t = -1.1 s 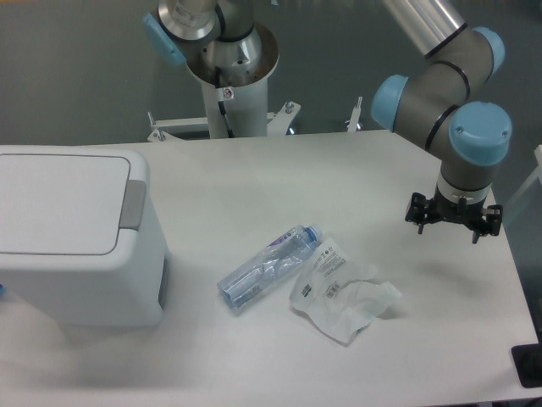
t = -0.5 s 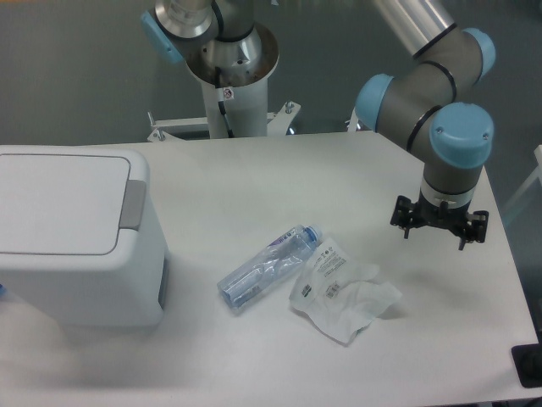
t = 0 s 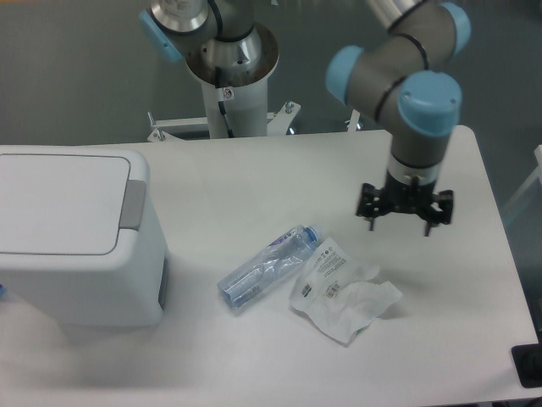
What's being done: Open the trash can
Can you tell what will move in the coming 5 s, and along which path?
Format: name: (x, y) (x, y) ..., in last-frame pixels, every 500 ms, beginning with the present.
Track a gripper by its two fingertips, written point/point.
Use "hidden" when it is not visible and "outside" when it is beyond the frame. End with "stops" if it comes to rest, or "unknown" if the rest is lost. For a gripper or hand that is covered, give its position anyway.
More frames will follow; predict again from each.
gripper: (426, 230)/(375, 225) (344, 223)/(293, 217) (288, 211)/(233, 203) (249, 197)/(189, 186) (219, 201)/(159, 188) (211, 203)/(151, 189) (199, 216)/(138, 200) (204, 214)/(145, 202) stops

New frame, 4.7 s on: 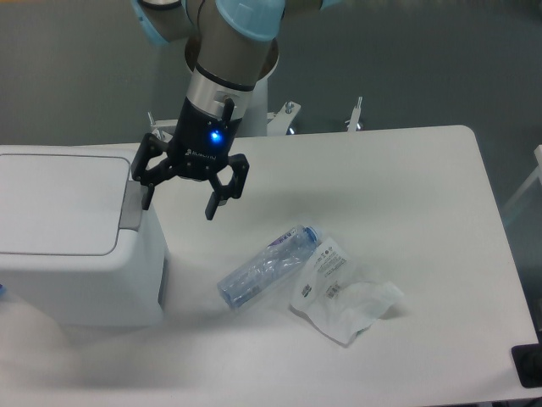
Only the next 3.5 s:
white trash can lid: (59, 204) (59, 204) (59, 204) (37, 193) (16, 182) (3, 180) stops
gripper: (206, 215)/(148, 205) (204, 210)/(144, 201) (197, 217)/(138, 207) (196, 218)/(137, 208) (196, 219)/(137, 210) (197, 215)/(135, 204) (295, 214)/(235, 205) (411, 222)/(359, 225)

